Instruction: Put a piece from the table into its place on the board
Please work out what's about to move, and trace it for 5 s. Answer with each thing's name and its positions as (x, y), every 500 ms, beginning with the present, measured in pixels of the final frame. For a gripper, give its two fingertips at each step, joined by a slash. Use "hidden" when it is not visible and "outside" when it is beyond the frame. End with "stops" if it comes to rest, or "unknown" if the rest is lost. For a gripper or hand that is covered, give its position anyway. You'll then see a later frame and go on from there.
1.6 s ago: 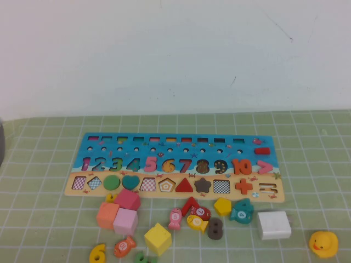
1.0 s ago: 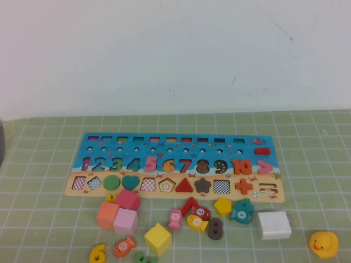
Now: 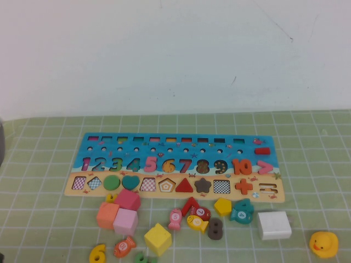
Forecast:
yellow number 6 piece: (98, 254) (98, 254) (98, 254) (98, 254) (98, 254) (98, 254) (98, 254) (98, 254) (96, 255) (99, 199) (140, 159)
robot's left gripper: outside outside outside (43, 234)/(43, 234) (80, 253)/(93, 259) (92, 250)/(114, 257) (83, 251)/(105, 257) (86, 253)/(108, 260) (89, 259)/(103, 262) (94, 194)/(108, 199) (135, 157)/(148, 161)

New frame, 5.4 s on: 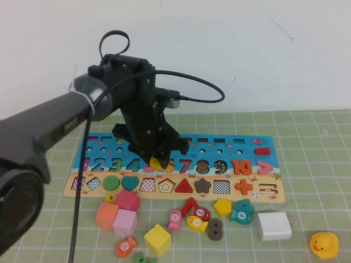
yellow number 6 piece: (157, 162) (163, 165) (167, 164) stops
robot's left gripper: (152, 161)/(164, 164) (159, 165)/(170, 168) (163, 163)/(174, 166) (164, 162)/(175, 165) (163, 163)/(176, 167) (159, 163)/(173, 167) (148, 140)/(156, 144) (118, 149)/(118, 149) (57, 183)/(57, 183) outside outside

